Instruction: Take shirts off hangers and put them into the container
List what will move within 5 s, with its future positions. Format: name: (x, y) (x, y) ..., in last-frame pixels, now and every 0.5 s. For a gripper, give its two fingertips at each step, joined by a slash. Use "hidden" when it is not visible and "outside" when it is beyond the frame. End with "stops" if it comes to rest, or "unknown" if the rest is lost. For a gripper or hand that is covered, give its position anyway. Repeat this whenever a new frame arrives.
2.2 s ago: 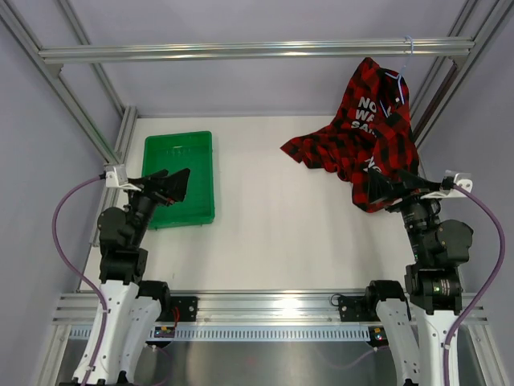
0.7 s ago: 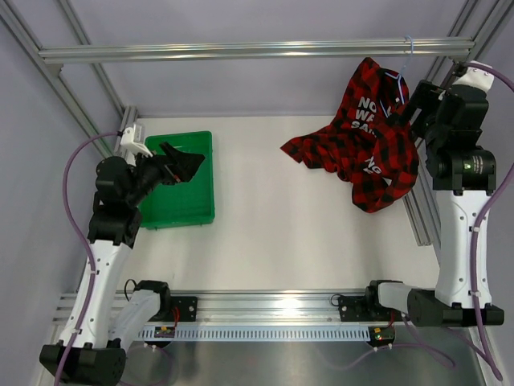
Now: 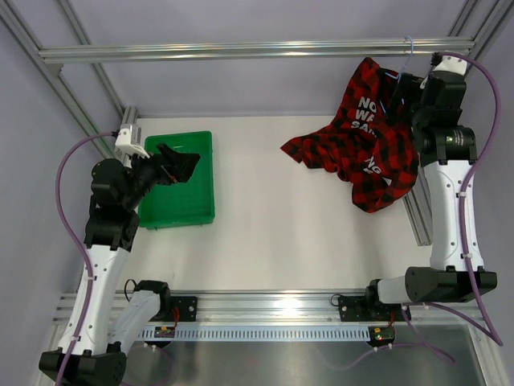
red and black plaid shirt: (368, 142) (368, 142) (368, 142) (368, 142) (367, 142) (364, 141) (360, 141) (362, 146) (360, 161) (346, 188) (329, 217)
light blue wire hanger: (393, 99) (393, 99) (393, 99) (393, 99) (392, 99) (393, 99) (396, 95) (392, 101) (379, 122) (351, 157) (325, 193)
robot's left gripper: (175, 155)/(198, 154) (177, 154)/(200, 154) (181, 155)/(203, 157) (182, 155)/(203, 157) (182, 156)/(204, 157) (182, 156)/(204, 158) (182, 156)/(203, 157) (189, 159)/(209, 158) (195, 153)/(213, 152) (199, 149)/(216, 151) (210, 144)/(227, 151)
robot's right gripper: (395, 103)/(426, 111) (390, 97)/(415, 102) (394, 86)/(421, 91) (396, 87)/(412, 89) (394, 90)/(410, 92) (401, 92)/(401, 92) (401, 92)/(401, 92) (406, 85)/(406, 85) (395, 105)/(395, 105) (355, 160)/(355, 160) (340, 189)/(340, 189)

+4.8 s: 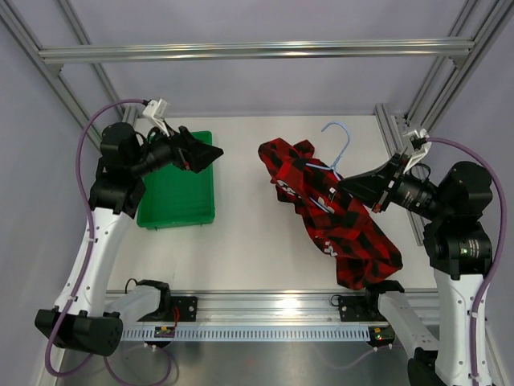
red and black plaid shirt: (331, 212) (324, 226) (322, 227) (319, 231) (315, 236) (313, 239) (313, 240) (313, 241) (313, 241) (295, 240) (278, 238)
light blue wire hanger: (326, 187) (324, 206) (323, 206) (324, 207) (326, 208) (326, 209) (326, 209) (326, 211) (328, 211) (320, 207) (312, 203)
robot's left gripper: (204, 143)/(222, 150) (216, 145)/(229, 149) (231, 151)/(237, 161) (230, 160)/(231, 183) (235, 157)/(235, 181) (242, 163)/(239, 178) (240, 163)/(234, 184) (253, 162)/(246, 177) (241, 180)/(241, 181) (238, 188)/(238, 189) (243, 176)/(242, 177)
robot's right gripper: (340, 182)/(340, 182) (340, 201)/(340, 201) (339, 201)/(339, 201) (345, 197)/(345, 197) (346, 203)/(346, 203) (344, 202)/(344, 202) (343, 202)/(343, 202) (343, 207)/(343, 207) (344, 206)/(344, 203) (344, 173)/(350, 162) (345, 175)/(358, 170)

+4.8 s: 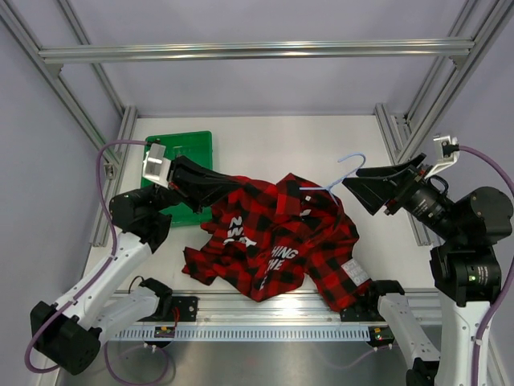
red and black plaid shirt: (278, 239) (279, 237) (279, 235) (284, 231) (290, 225) (300, 215) (307, 215) (309, 217) (309, 217) (300, 210) (300, 207)
light blue wire hanger: (312, 204) (313, 201) (315, 198) (317, 192) (318, 184) (326, 175) (333, 177) (336, 180) (338, 182) (343, 177) (347, 181)
robot's left gripper: (241, 180)/(241, 181) (243, 175)/(243, 176) (248, 173)/(248, 174) (250, 172)/(250, 173) (252, 162)/(253, 185) (229, 162)/(241, 180) (230, 158)/(244, 174) (228, 158)/(242, 175) (232, 162)/(236, 166) (212, 164)/(212, 164) (203, 154)/(203, 154)
robot's right gripper: (345, 178)/(358, 169) (344, 170)/(352, 168) (340, 168)/(344, 166) (337, 169)/(337, 169) (331, 156)/(331, 156) (346, 136)/(346, 136) (351, 145)/(351, 145) (355, 148)/(355, 148) (355, 151)/(355, 151) (368, 148)/(368, 148) (379, 170)/(379, 170)

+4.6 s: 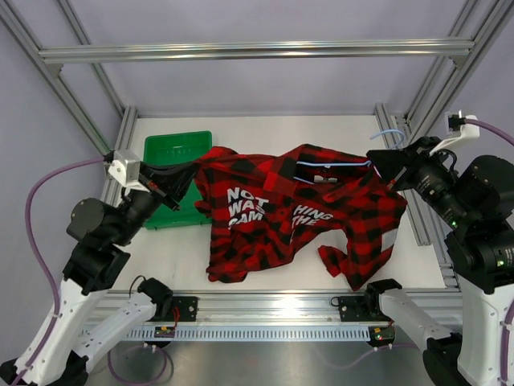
red and black plaid shirt: (297, 207) (301, 207) (305, 206) (310, 206) (309, 212) (304, 221) (300, 227) stops
light blue wire hanger: (345, 175) (348, 183) (350, 191) (356, 191) (349, 172) (334, 140) (341, 127) (370, 145) (369, 154) (365, 152) (354, 149)
robot's left gripper: (198, 161)/(198, 161) (207, 152)/(207, 152) (219, 129)/(219, 129) (228, 126)/(228, 126) (225, 145)/(225, 145) (266, 168)/(266, 168) (255, 174)/(255, 174) (248, 182)/(248, 182) (240, 181)/(257, 184) (259, 165)/(270, 172) (310, 154)/(310, 154)
robot's right gripper: (373, 151)/(373, 151) (384, 175)/(384, 175) (389, 182)/(389, 182) (399, 185)/(399, 185) (401, 177)/(401, 177) (371, 143)/(371, 143) (397, 80)/(397, 80) (387, 139)/(387, 139) (392, 136)/(392, 136) (388, 137)/(388, 137) (382, 133)/(382, 133)

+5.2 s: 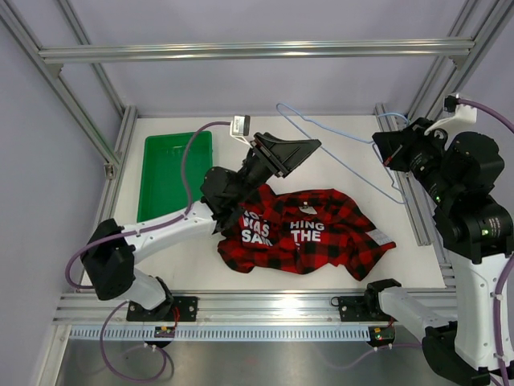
light blue wire hanger: (352, 149) (350, 148) (347, 147) (347, 146) (342, 142) (328, 138) (300, 136) (291, 146) (290, 149) stops
robot's left gripper: (319, 141)/(318, 141) (330, 142)/(330, 141) (342, 133)/(342, 132) (345, 129)/(345, 129) (344, 129)/(344, 129) (328, 124)/(328, 124) (286, 109)/(286, 109) (283, 128)/(283, 128) stops
robot's right gripper: (378, 135)/(378, 135) (372, 132)/(372, 132) (371, 133)/(371, 133) (374, 133)/(374, 133) (370, 133)/(373, 133) (353, 154)/(379, 148) (346, 191)/(363, 179) (326, 182)/(334, 169) (318, 179)/(320, 168) (314, 175)/(314, 171) (313, 174)/(313, 174)

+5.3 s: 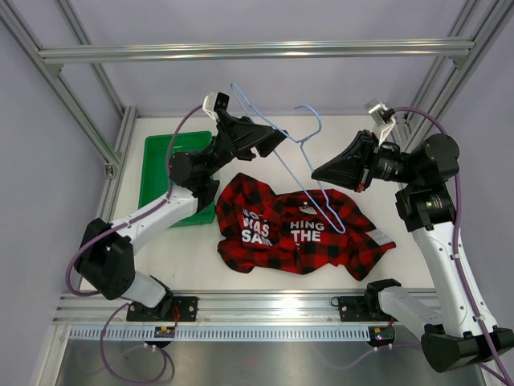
light blue wire hanger: (292, 151) (312, 142) (353, 122) (364, 112) (367, 102) (369, 97) (368, 99) (366, 99) (368, 100) (365, 99) (362, 99)
robot's left gripper: (286, 132)/(273, 127) (269, 171)/(267, 175) (213, 168)/(232, 171) (206, 172)/(227, 175) (210, 171)/(230, 174) (204, 170)/(227, 172) (204, 176)/(234, 180) (228, 193)/(254, 202) (264, 224)/(285, 244) (272, 229)/(291, 249) (283, 234)/(299, 250)
robot's right gripper: (313, 174)/(313, 174) (321, 156)/(321, 156) (352, 126)/(352, 126) (364, 119)/(364, 119) (371, 98)/(371, 98) (368, 106)/(368, 106) (368, 108)/(377, 115) (379, 115)/(403, 123) (374, 157)/(400, 157) (370, 172)/(397, 169) (370, 174)/(396, 171)

